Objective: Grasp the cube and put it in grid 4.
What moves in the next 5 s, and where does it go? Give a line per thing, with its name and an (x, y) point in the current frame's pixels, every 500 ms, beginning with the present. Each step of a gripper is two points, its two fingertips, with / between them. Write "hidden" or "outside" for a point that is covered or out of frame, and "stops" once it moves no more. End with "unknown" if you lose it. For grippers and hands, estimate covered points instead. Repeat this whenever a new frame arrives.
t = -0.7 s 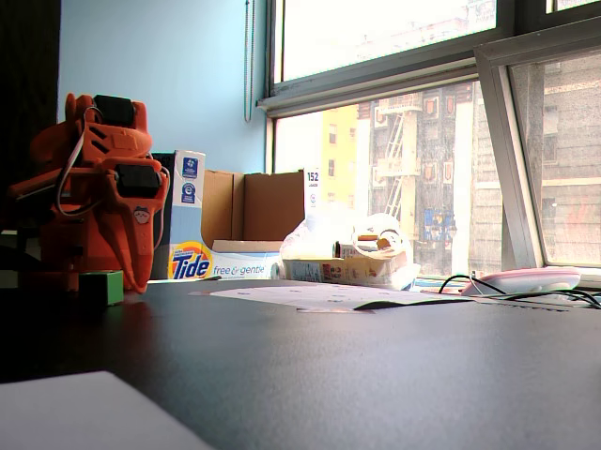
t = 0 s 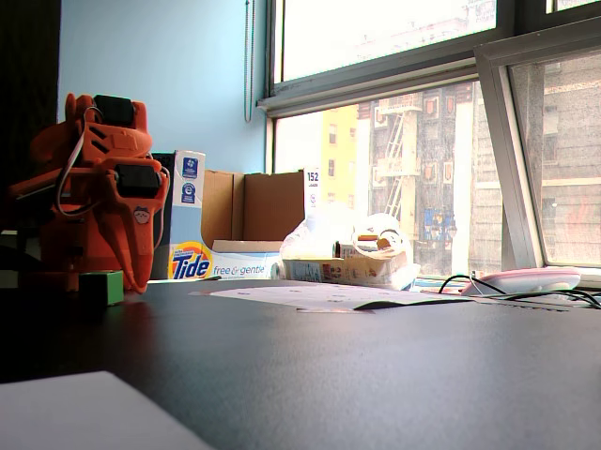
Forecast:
green cube: (100, 289) (100, 289) (100, 289) (100, 289) (100, 289) (100, 289) (100, 289) (106, 283) (118, 267) (203, 194) (298, 162)
orange gripper: (137, 291)/(143, 292) (137, 291)/(143, 292) (137, 291)/(143, 292) (139, 291)/(145, 290) (140, 266)/(156, 246) (117, 261)/(120, 241) (101, 279)/(88, 265) (104, 284)/(88, 273) (116, 273)/(100, 273) (189, 204)/(196, 194) (278, 173)/(304, 160)

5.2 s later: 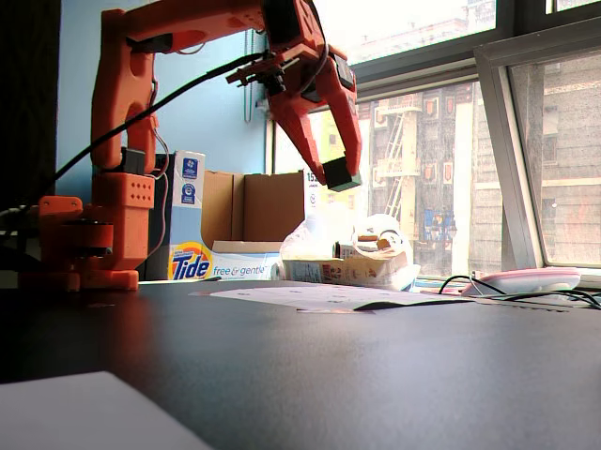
green cube: (342, 173) (384, 242) (384, 264) (383, 271) (381, 277) (380, 282) stops
orange gripper: (324, 184)/(354, 174) (369, 249)/(399, 247) (369, 270)/(399, 271) (367, 209)/(397, 203) (365, 148)/(394, 135) (350, 111)/(377, 93) (281, 169)/(300, 156) (212, 227)/(222, 218) (163, 271)/(168, 267) (156, 280)/(161, 278) (156, 280)/(161, 278)

